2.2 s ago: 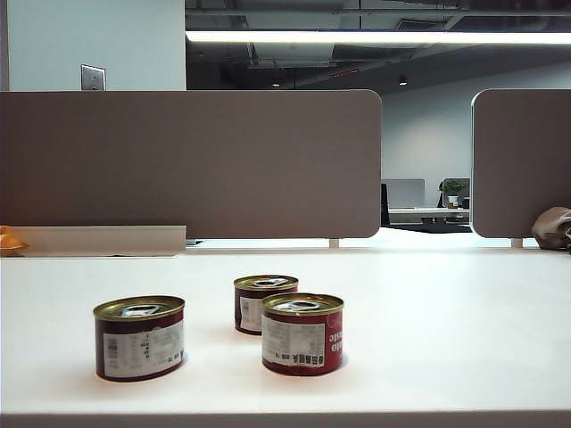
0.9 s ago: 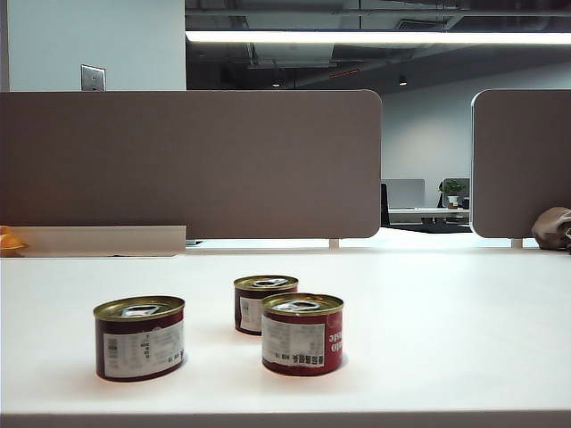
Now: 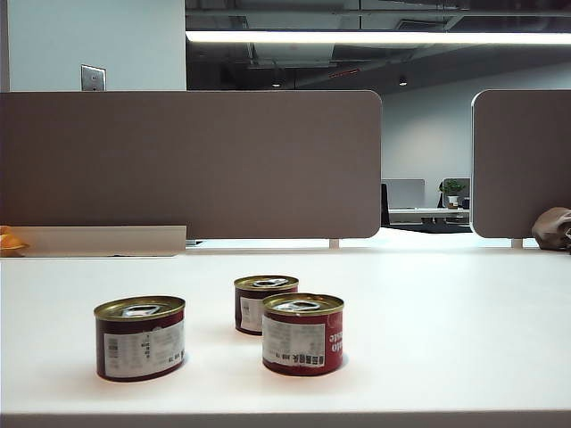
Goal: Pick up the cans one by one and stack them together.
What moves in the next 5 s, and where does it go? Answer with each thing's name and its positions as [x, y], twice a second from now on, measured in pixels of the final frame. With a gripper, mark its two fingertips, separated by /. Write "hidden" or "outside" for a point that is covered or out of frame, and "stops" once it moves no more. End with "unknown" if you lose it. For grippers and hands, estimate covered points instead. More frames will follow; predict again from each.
red tomato paste can: [302, 334] [302, 334] [302, 334] [302, 334] [302, 334] [302, 334] [302, 334] [302, 334] [302, 334] [302, 334] [306, 323]
robot's left gripper: outside outside outside outside outside outside outside outside [47, 212]/[58, 215] [61, 201]/[80, 206] [51, 208]/[71, 213]
robot's right gripper: outside outside outside outside outside outside outside [407, 171]/[418, 185] [294, 222]/[338, 226] [275, 305]/[325, 294] [285, 328]/[320, 317]

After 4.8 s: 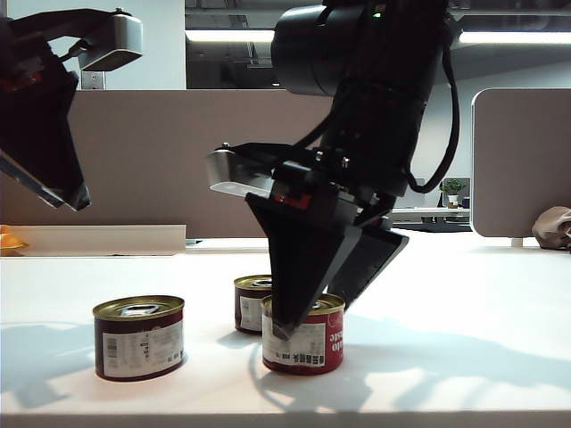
red tomato paste can: [302, 334] [308, 299] [282, 232] [261, 247] [263, 260] stops
robot's left gripper: [54, 206]/[74, 211] [42, 209]/[52, 214] [33, 194]/[42, 197] [29, 175]/[39, 177] [32, 173]/[41, 176] [31, 173]/[41, 176] [56, 221]/[68, 225] [96, 266]/[133, 265] [87, 286]/[124, 277] [113, 328]/[147, 341] [156, 307]/[199, 312]
robot's right gripper: [278, 332]/[328, 316] [290, 294]/[322, 289] [260, 211]/[293, 211] [238, 243]/[273, 244] [247, 259]/[282, 257] [253, 277]/[308, 268] [275, 177]/[330, 180] outside/[381, 0] outside outside outside

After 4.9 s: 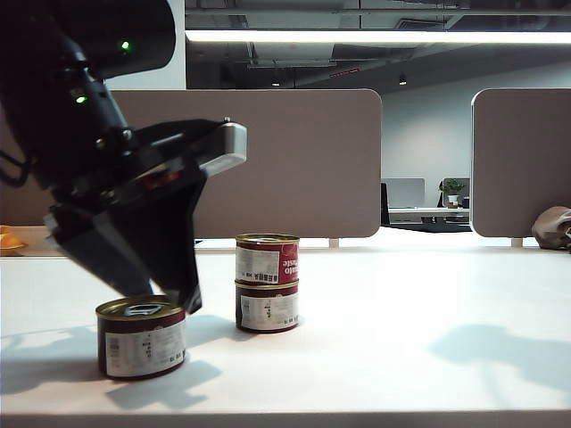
dark red can with white label: [142, 337] [137, 335] [133, 333] [135, 325] [137, 299] [144, 251] [167, 181] [181, 170] [214, 189] [242, 187] [257, 207]
robot's left gripper: [152, 311]/[195, 317] [121, 325]/[159, 340] [124, 349]/[161, 368] [135, 332]/[165, 345] [122, 335]/[150, 350] [135, 266]/[164, 274] [157, 191]/[187, 192] [172, 180]/[200, 182] [210, 197]/[239, 200] [229, 200]/[257, 202] [253, 219]/[282, 221]

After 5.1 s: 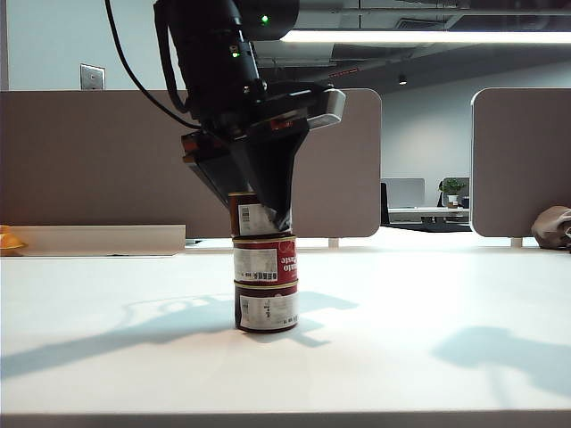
robot's left gripper: [250, 226]/[279, 229] [261, 229]/[290, 230] [257, 227]/[286, 231] [254, 227]/[284, 231] [250, 228]/[283, 233] [250, 209]/[289, 216] [257, 177]/[296, 184] [252, 40]/[255, 40] outside outside outside

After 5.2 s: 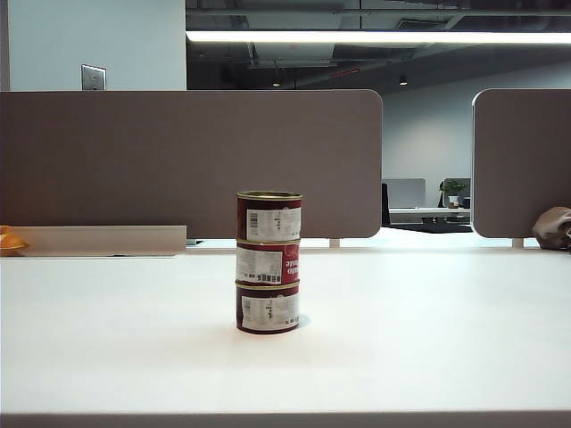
robot's left gripper: outside outside [10, 118]/[11, 117] [50, 167]/[51, 167] [56, 181]/[57, 181] [56, 181]/[57, 180] outside outside outside outside outside
robot's right gripper: outside outside [531, 62]/[533, 64] [532, 113]/[534, 115] [533, 123]/[536, 124] [536, 116]/[538, 117] outside outside outside outside outside

